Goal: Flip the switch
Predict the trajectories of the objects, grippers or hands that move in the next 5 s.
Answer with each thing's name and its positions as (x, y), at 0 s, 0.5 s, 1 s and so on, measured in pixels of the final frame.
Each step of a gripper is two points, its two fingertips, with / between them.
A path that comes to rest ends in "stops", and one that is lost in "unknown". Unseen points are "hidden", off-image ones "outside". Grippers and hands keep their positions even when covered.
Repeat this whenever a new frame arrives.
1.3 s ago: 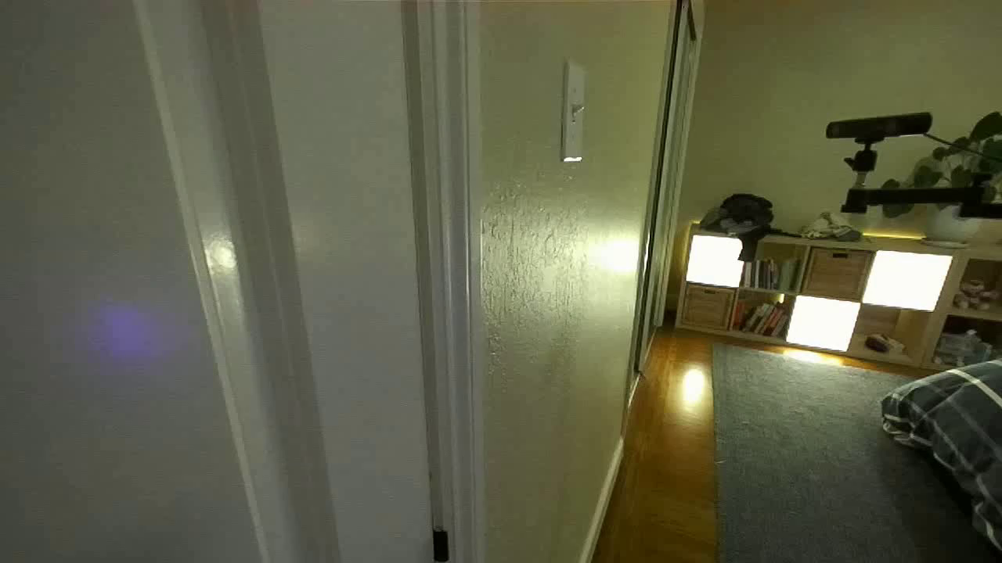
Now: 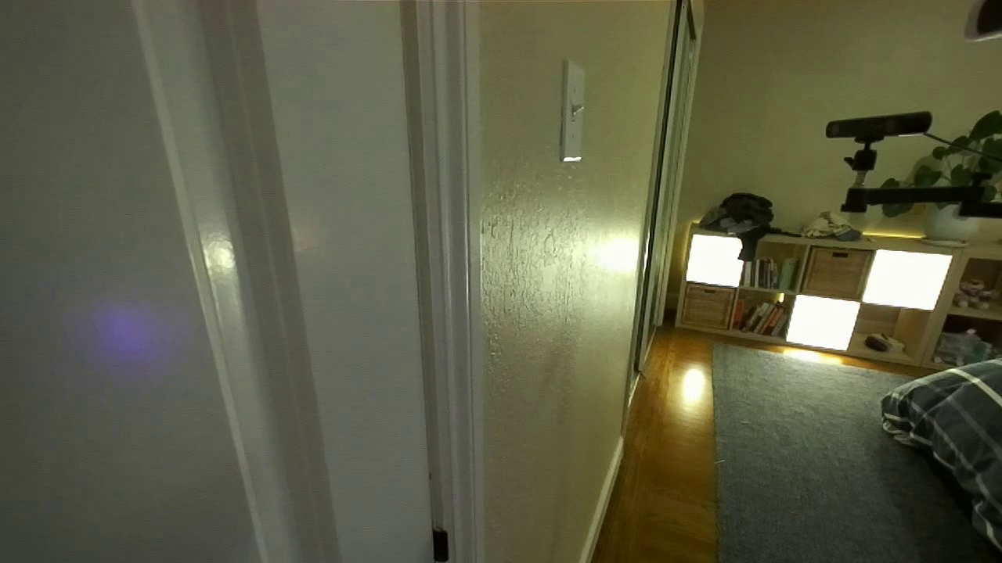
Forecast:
gripper: outside (911, 307)/(886, 349) (882, 304)/(856, 344) (879, 303)/(853, 342) (779, 276)/(759, 305) (705, 258)/(694, 279) (703, 260)/(692, 281) (679, 205)/(656, 213) (640, 158)/(621, 156) (610, 113)/(606, 112) (601, 82)/(598, 81)

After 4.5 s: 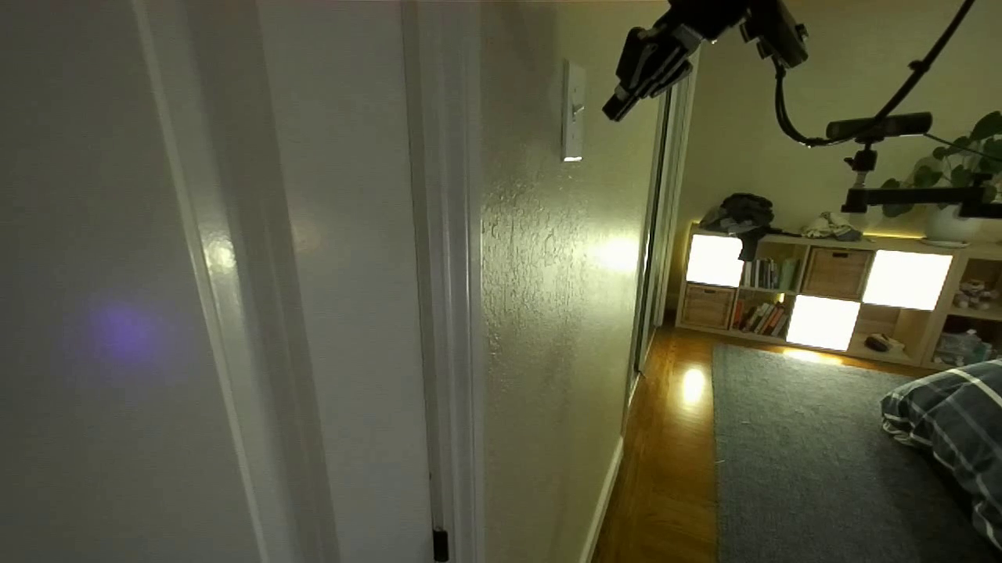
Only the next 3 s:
gripper: (612, 116)/(606, 114) (602, 83)/(599, 82) (591, 83)/(588, 82) (582, 104)/(580, 103) (585, 124)/(582, 123) (623, 176)/(620, 176) (685, 222)/(684, 224)

